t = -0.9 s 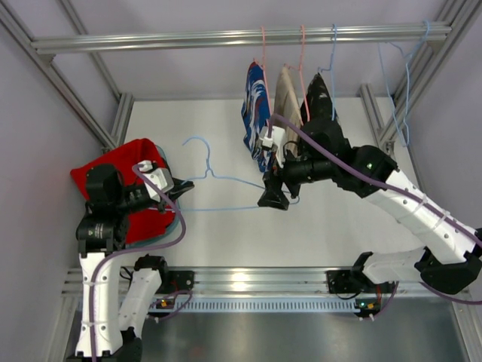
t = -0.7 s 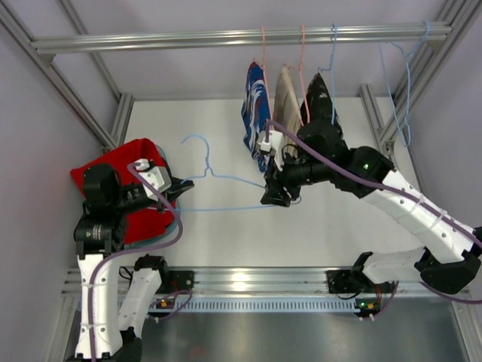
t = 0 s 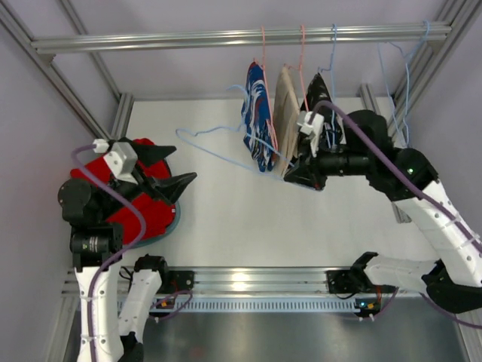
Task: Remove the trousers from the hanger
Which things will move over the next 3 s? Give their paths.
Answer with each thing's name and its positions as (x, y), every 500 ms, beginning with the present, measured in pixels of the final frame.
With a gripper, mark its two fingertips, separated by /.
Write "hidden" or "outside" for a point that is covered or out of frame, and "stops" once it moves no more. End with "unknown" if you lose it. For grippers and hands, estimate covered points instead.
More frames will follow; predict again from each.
light blue wire hanger: (242, 147) (380, 87) (393, 116) (390, 88) (396, 74) (397, 83) (391, 79)
robot's left gripper: (175, 147)/(195, 172) (164, 129)/(186, 152) (164, 132)/(186, 153) (163, 138)/(187, 159) (162, 142)/(187, 160) (166, 144)/(190, 154) (166, 162)/(190, 167)
robot's right gripper: (284, 179)/(284, 179) (378, 164)/(378, 164) (404, 185)/(404, 185) (392, 131)/(392, 131) (403, 119)/(403, 119) (402, 124)/(409, 123) (390, 141)/(428, 135)

